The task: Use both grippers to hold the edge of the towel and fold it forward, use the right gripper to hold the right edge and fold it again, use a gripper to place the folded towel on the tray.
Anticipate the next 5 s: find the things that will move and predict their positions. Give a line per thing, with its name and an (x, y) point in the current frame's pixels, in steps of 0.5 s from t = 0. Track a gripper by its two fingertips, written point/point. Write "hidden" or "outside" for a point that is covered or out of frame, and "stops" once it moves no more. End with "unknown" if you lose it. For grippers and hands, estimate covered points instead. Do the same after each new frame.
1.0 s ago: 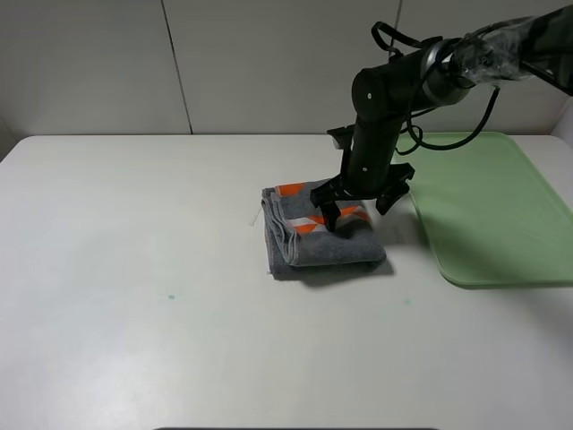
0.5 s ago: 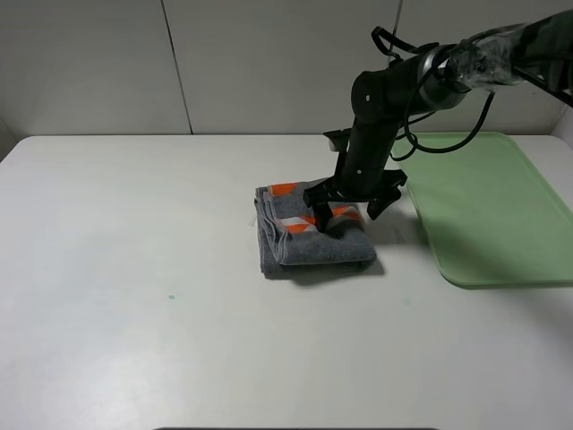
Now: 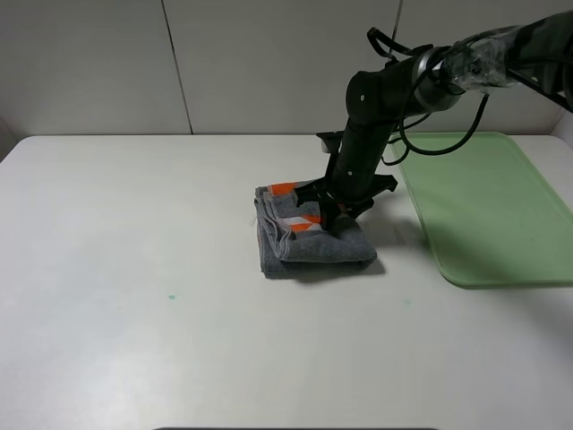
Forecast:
gray towel with orange and white stripes: (312, 228) (333, 220) (354, 211) (375, 202) (417, 192) (460, 182) (482, 178) (487, 179) (486, 184) (484, 189) (483, 193)
black robot gripper: (326, 229)/(340, 225) (347, 217)/(359, 213) (369, 204)/(379, 201) (390, 191)/(398, 190) (432, 184)/(440, 183) (475, 177)/(484, 176) (497, 174)/(507, 173) (503, 172)/(516, 172) (507, 155)/(537, 154) (511, 138)/(558, 136) (524, 125)/(571, 123)

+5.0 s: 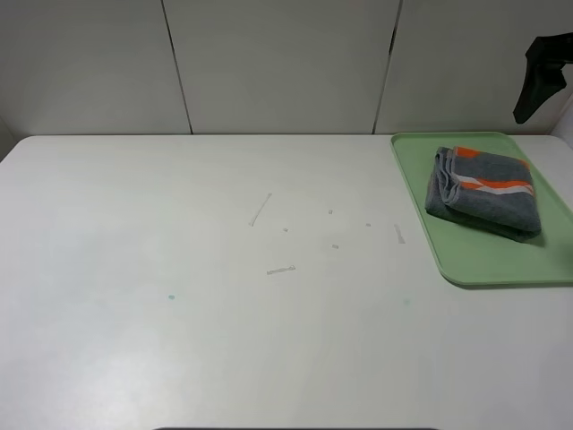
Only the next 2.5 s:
black robot gripper: (519, 123)/(571, 121) (563, 144)/(571, 142) outside outside outside outside

